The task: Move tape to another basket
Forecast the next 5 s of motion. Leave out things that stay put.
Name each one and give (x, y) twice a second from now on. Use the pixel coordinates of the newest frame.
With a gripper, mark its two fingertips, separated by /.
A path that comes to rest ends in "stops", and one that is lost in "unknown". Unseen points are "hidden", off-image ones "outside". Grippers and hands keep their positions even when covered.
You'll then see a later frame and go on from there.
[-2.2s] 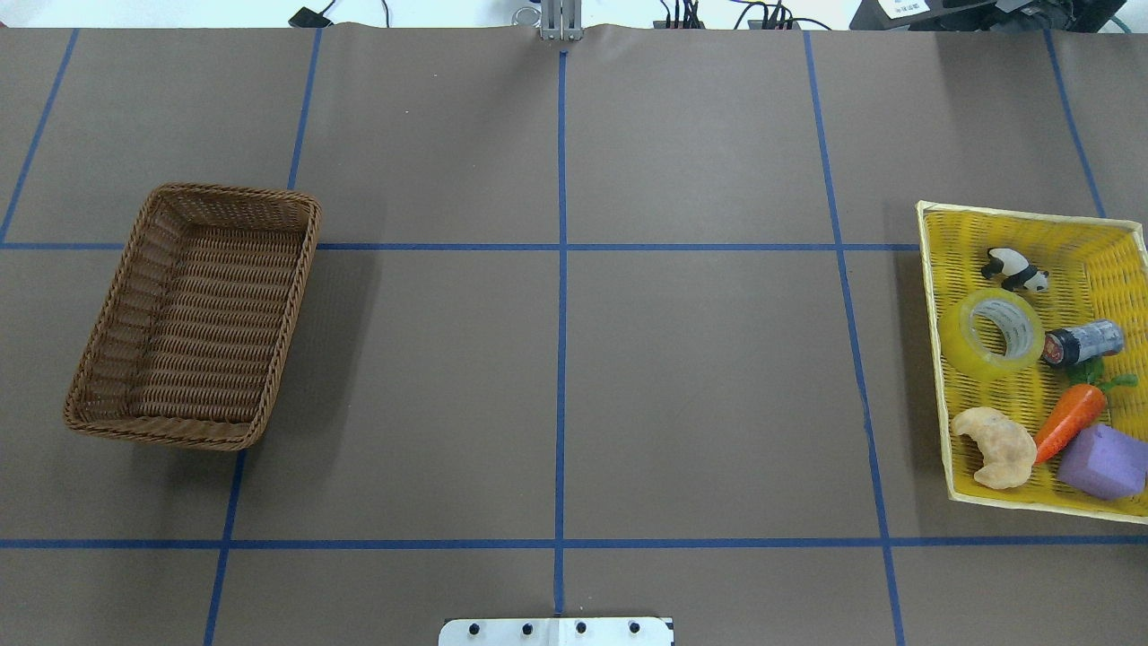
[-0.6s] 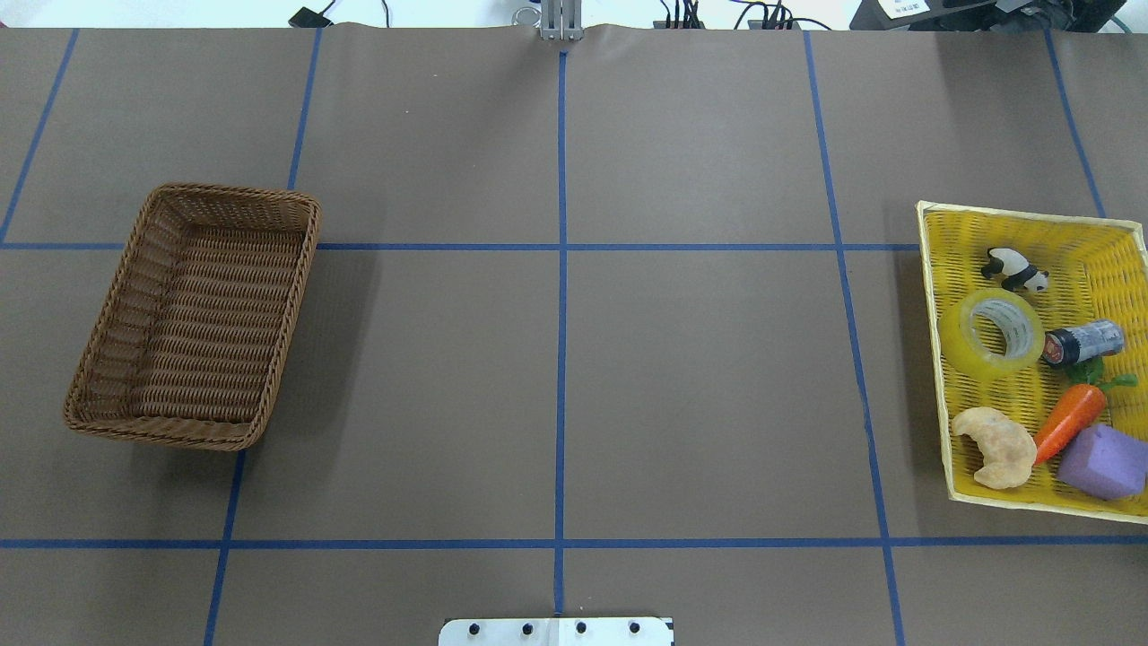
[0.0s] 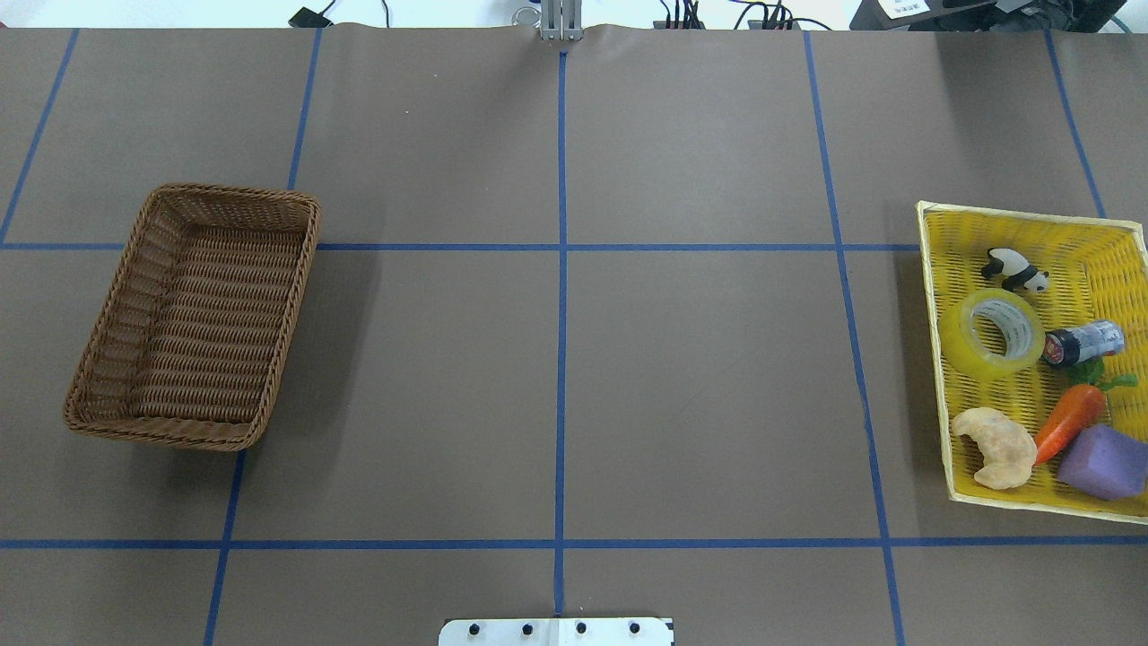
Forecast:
yellow tape roll: (992, 334) (992, 334) (992, 334) (992, 334) (992, 334) (992, 334) (992, 334) (990, 333) (999, 312) (985, 269) (928, 206)
robot's right gripper: outside (1092, 255)/(1143, 228) (1015, 284)/(1054, 248) (980, 307)/(1011, 267) (984, 316)/(1009, 274) (988, 316)/(1013, 273) (993, 322)/(1017, 280) (999, 314)/(1008, 300) (1008, 301)/(1014, 291) (1021, 259)/(1027, 252) (946, 196)/(955, 193)

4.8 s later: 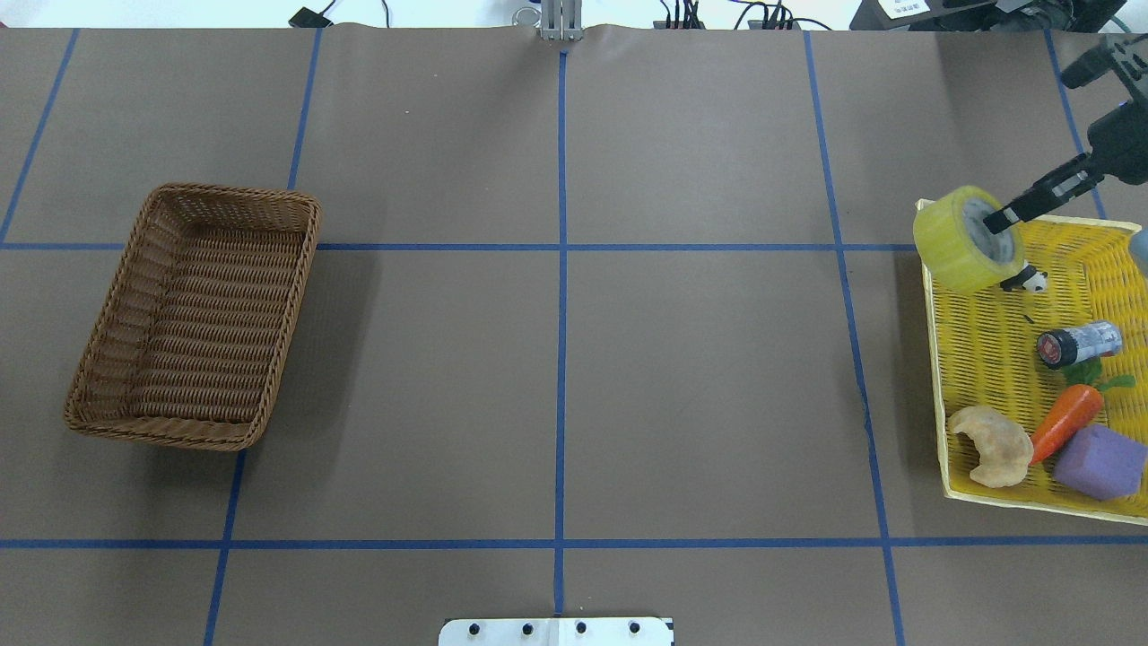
yellow tape roll: (969, 240) (880, 166) (814, 111) (729, 123) (642, 137) (593, 166) (565, 206) (549, 239) (550, 249) stops
robot's left gripper: outside outside outside outside/(24, 80) (144, 83)/(159, 14) (264, 111)/(279, 27) (377, 187)/(399, 98) (402, 199)/(421, 100) (414, 199)/(421, 85) (453, 221)/(448, 100) (472, 223)/(460, 99)
robot's right gripper: (985, 227)/(992, 222) (904, 161)/(914, 161) (845, 121)/(856, 126) (755, 121)/(765, 129) (659, 159)/(669, 170) (625, 186)/(635, 198) (598, 229)/(608, 239) (579, 263)/(589, 272) (583, 270)/(591, 279) stops

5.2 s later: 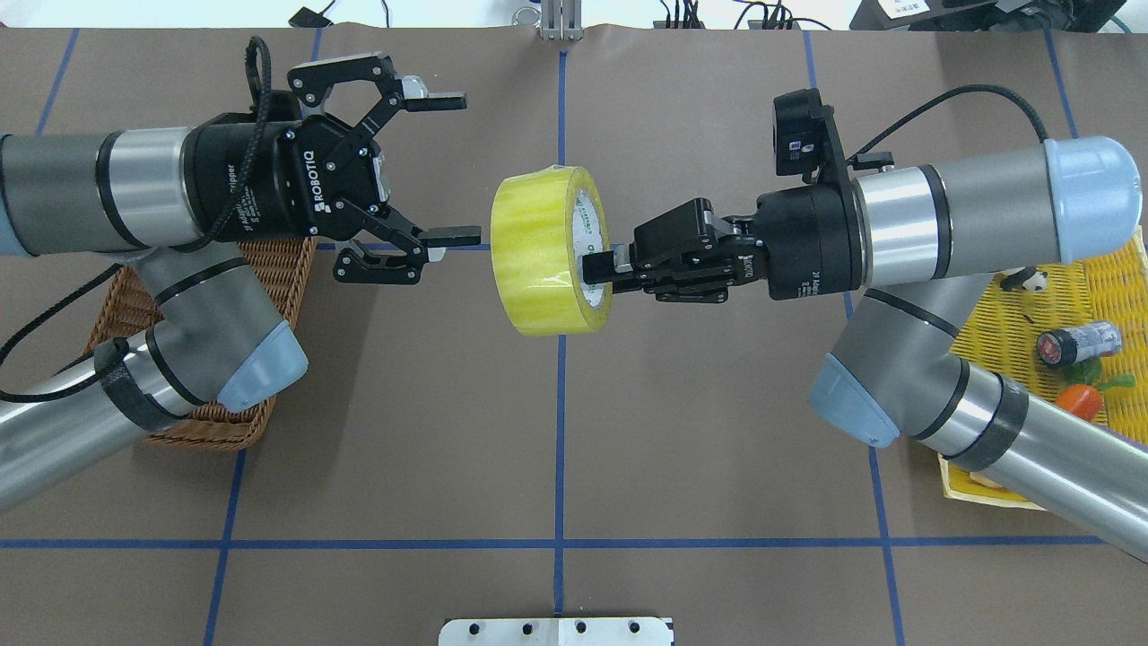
yellow tape roll: (553, 251) (553, 251) (553, 251) (553, 251) (555, 251) (557, 253) (554, 258) (551, 261) (546, 250) (530, 228) (454, 172)
robot's left gripper: (481, 227)/(467, 104) (508, 234)/(490, 109) (529, 234)/(514, 122) (543, 234)/(533, 146) (547, 228)/(539, 160) (543, 219)/(538, 175) (544, 211)/(540, 179) (547, 210)/(544, 180) (546, 209)/(543, 179) (523, 176)/(519, 146) (445, 133)/(440, 107)
robot's right gripper: (583, 272)/(590, 281) (583, 272)/(590, 281) (583, 272)/(591, 281) (583, 272)/(591, 281) (586, 272)/(593, 281) (586, 270)/(593, 279) (586, 268)/(593, 278) (585, 249)/(605, 278) (596, 242)/(623, 284) (657, 234)/(682, 274) (771, 140)/(793, 181)

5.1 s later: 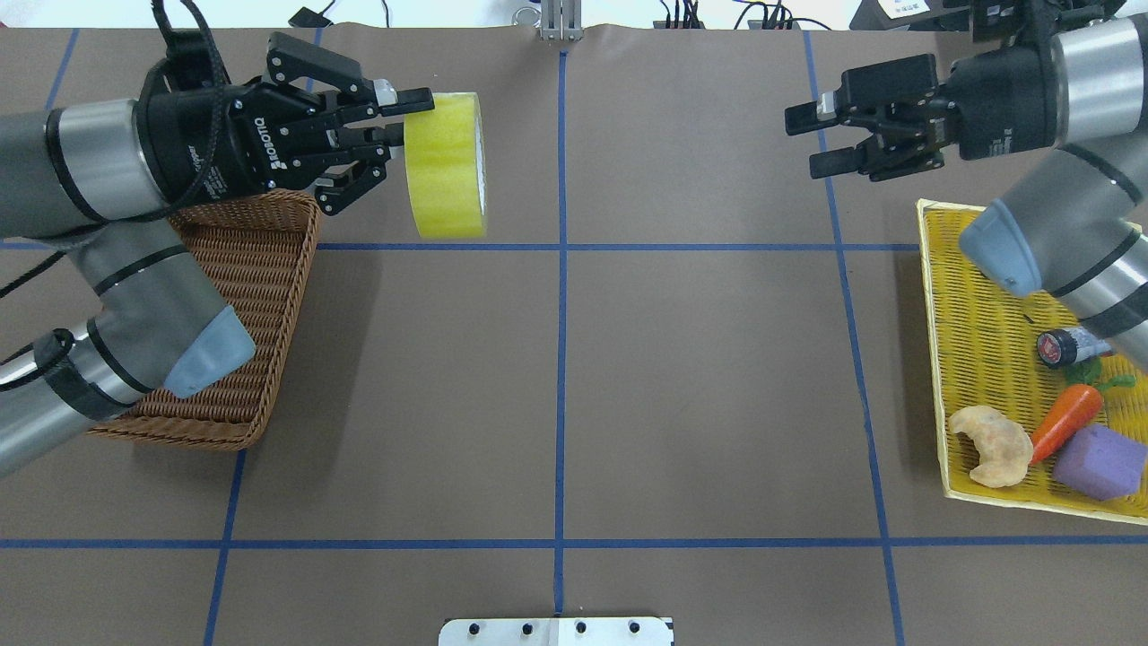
yellow tape roll: (445, 165) (374, 110) (230, 119) (106, 141) (123, 228) (179, 257) (197, 274) (204, 291) (211, 309) stops
robot's left gripper: (438, 122)/(433, 96) (368, 74)/(374, 54) (245, 90)/(261, 78) (129, 116)/(152, 112) (157, 218)/(179, 218) (216, 252)/(235, 252) (229, 265)/(247, 264) (227, 283)/(246, 283) (185, 291)/(262, 291) (39, 220)/(131, 234) outside
robot's right gripper: (783, 125)/(806, 166) (898, 23)/(931, 64) (1024, 10)/(1073, 31) (1094, 57)/outside (1122, 151)/outside (1118, 188)/outside (1107, 202)/outside (1104, 204)/outside (1103, 206)/outside (1113, 208)/outside outside

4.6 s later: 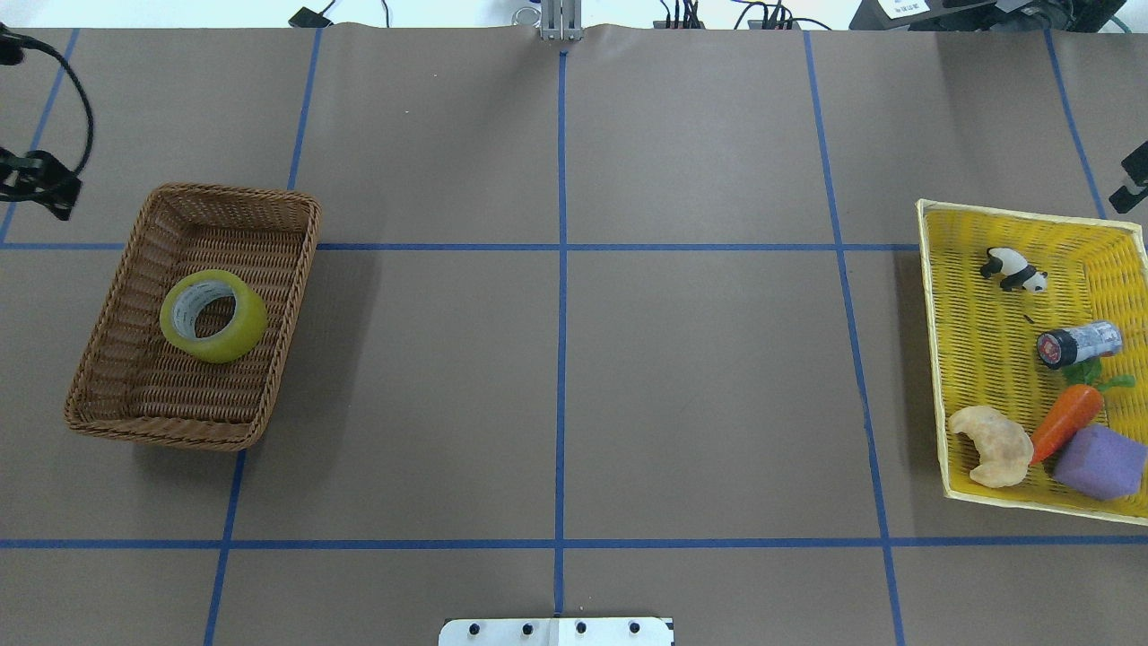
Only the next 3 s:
robot's left gripper: outside/(69, 215) outside outside outside outside outside outside
robot's right gripper: (1117, 208)/outside outside outside outside outside stops

